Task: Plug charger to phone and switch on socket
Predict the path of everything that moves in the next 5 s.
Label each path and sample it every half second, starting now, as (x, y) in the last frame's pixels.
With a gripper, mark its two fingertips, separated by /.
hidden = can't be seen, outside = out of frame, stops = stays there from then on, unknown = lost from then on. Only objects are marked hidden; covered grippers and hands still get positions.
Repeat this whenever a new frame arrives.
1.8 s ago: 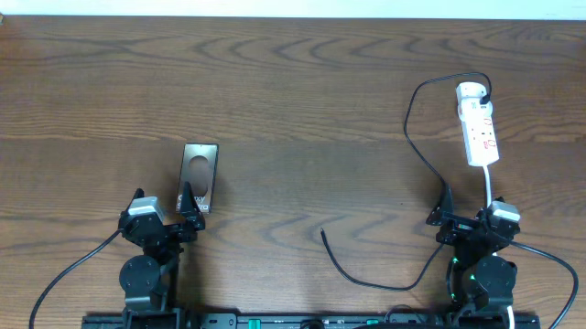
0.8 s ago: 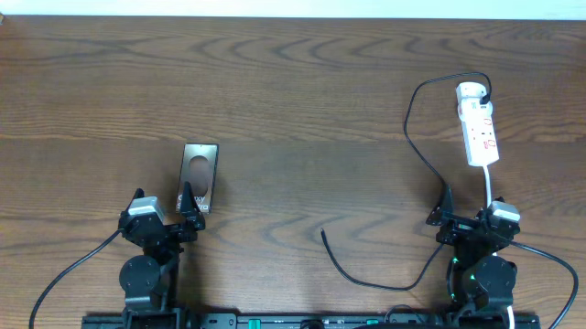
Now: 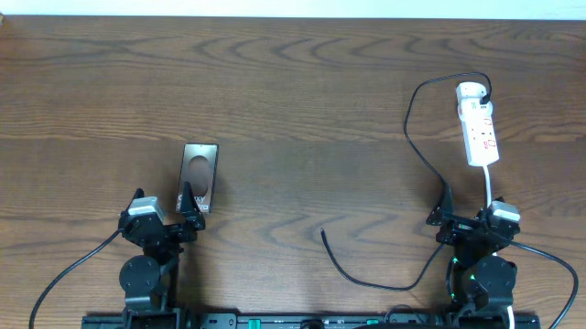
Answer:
robot's left gripper: (145, 191)/(188, 185) (145, 191)/(188, 185) (145, 191)/(188, 185) (145, 193)/(188, 187) (135, 157)/(183, 152) (162, 145)/(202, 137) (176, 165)/(213, 159) (170, 161)/(212, 156) (170, 157)/(212, 153) (178, 165)/(218, 166) (178, 169)/(218, 170)

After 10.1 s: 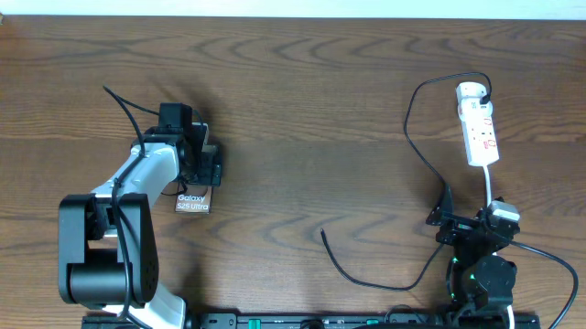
Galaxy smartphone: (197, 178) (196, 178) (195, 178) (195, 178) (195, 178) (196, 171) (195, 151) (217, 117) (215, 84) (216, 90) (217, 95)
robot's left gripper: (181, 173)/(216, 176) (184, 173)/(214, 175) (184, 173)/(213, 175) (184, 173)/(213, 175) (184, 173)/(213, 175) (184, 176)/(213, 178) (179, 144)/(211, 141) (212, 120)/(226, 96) (221, 96)/(204, 59) (222, 107)/(203, 67) (222, 107)/(204, 67)

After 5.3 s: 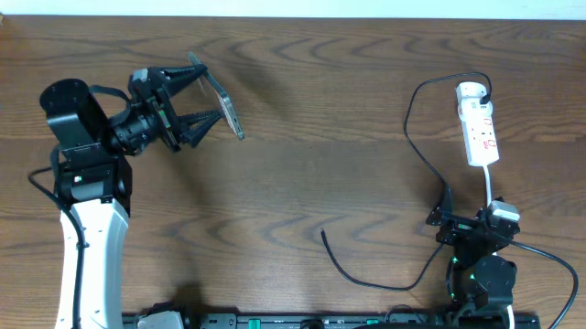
Galaxy smartphone: (216, 96) (190, 149) (169, 190) (173, 185) (179, 181) (183, 180) (188, 178) (196, 175) (209, 171) (225, 174) (227, 174)
robot's left gripper: (218, 105)/(206, 70) (179, 176)/(184, 143) (149, 203)/(159, 170) (151, 202)/(161, 169) (160, 192)/(169, 159) (165, 191)/(174, 158) (169, 190)/(177, 157) (184, 186)/(190, 153) (199, 186)/(201, 151) (218, 189)/(218, 154) (220, 189)/(220, 154)
robot's right gripper: (446, 185)/(495, 198) (446, 185)/(495, 198) (446, 185)/(495, 198) (443, 179)/(493, 187) (420, 142)/(471, 139) (339, 126)/(346, 124) (285, 161)/(282, 149) (263, 171)/(269, 158) (248, 177)/(257, 160) (239, 176)/(251, 157) (223, 183)/(241, 164)

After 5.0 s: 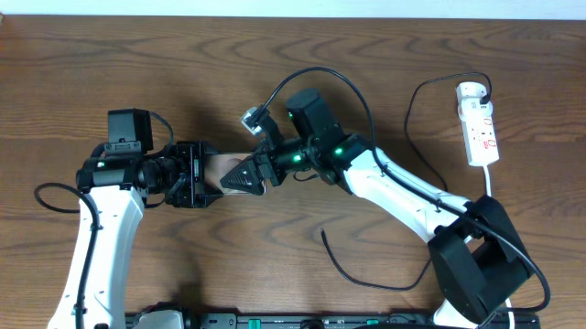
Galaxy smartphone: (227, 174) (228, 171) (230, 168) (231, 167) (231, 166) (231, 167) (231, 172) (237, 166) (259, 132) (263, 96) (237, 87)
robot's left gripper: (220, 189)/(220, 154) (222, 189)/(220, 153) (222, 185)/(218, 149) (220, 184)/(216, 149) (222, 182)/(219, 147) (224, 181)/(221, 146) (224, 159)/(224, 157) (228, 177)/(225, 134) (216, 161)/(213, 117) (207, 125)/(207, 85) (194, 108)/(194, 69)
robot's right gripper: (223, 183)/(241, 164) (218, 175)/(238, 161) (217, 172)/(236, 160) (220, 169)/(234, 161) (219, 171)/(232, 163) (224, 166)/(229, 163) (229, 170)/(229, 170) (231, 166)/(232, 165) (269, 125)/(270, 125) (274, 79)/(274, 80) (240, 92)/(241, 93)

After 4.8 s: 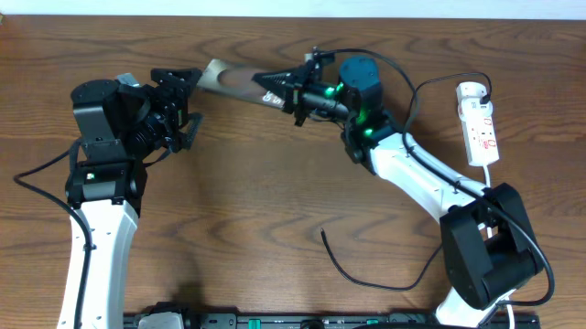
Galaxy smartphone: (243, 85) (229, 90) (215, 95) (206, 97) (204, 97) (203, 96) (200, 97) (179, 98) (159, 113) (154, 124) (166, 127)
robot's left gripper: (197, 109)/(198, 71) (192, 107)/(189, 67) (186, 101)/(179, 60) (184, 92)/(182, 54) (186, 83)/(186, 66) (186, 75)/(186, 73) (187, 77)/(187, 76) (139, 79)/(139, 77) (116, 90)/(115, 89) (143, 93)/(143, 92) (160, 95)/(160, 94)
robot's right gripper: (253, 82)/(253, 83) (226, 103)/(226, 104) (213, 96)/(213, 97) (212, 95)/(212, 96) (212, 95)/(212, 96) (213, 94)/(213, 95) (205, 81)/(208, 120) (218, 80)/(225, 115) (260, 90)/(279, 112) (312, 145)/(355, 151) (309, 217)/(351, 214)

